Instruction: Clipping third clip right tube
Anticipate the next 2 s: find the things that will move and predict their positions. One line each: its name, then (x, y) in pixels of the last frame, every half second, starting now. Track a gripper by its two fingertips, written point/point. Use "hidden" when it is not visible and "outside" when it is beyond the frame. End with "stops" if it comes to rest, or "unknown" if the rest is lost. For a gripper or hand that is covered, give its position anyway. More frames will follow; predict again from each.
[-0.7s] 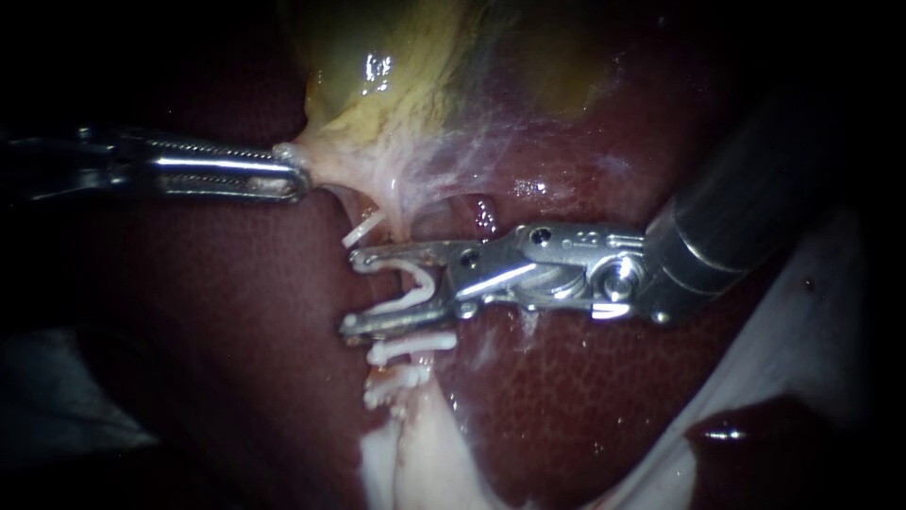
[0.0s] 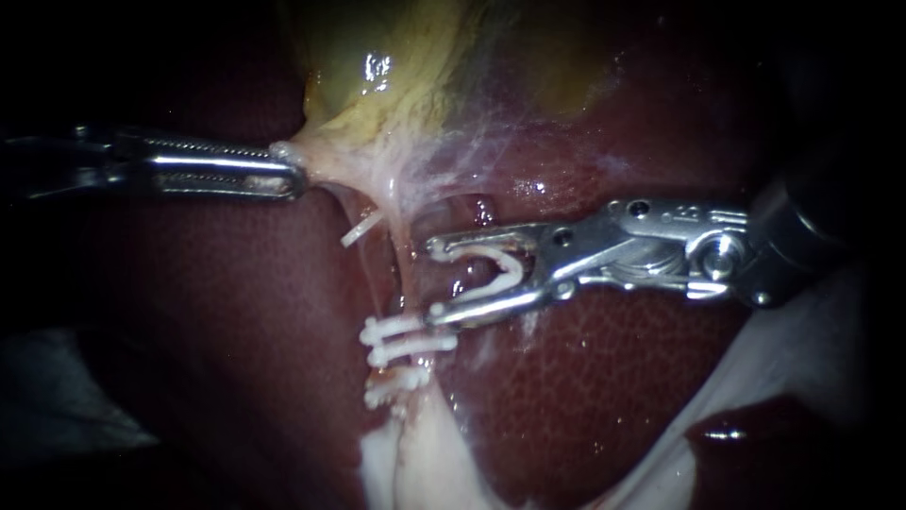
white surgical clip: (481, 275) (478, 259) (432, 273) (407, 269) (398, 262)
right gripper: (429, 246)/(429, 317) (435, 231)/(432, 296) (386, 249)/(388, 309) (356, 241)/(359, 306) (345, 249)/(346, 289)

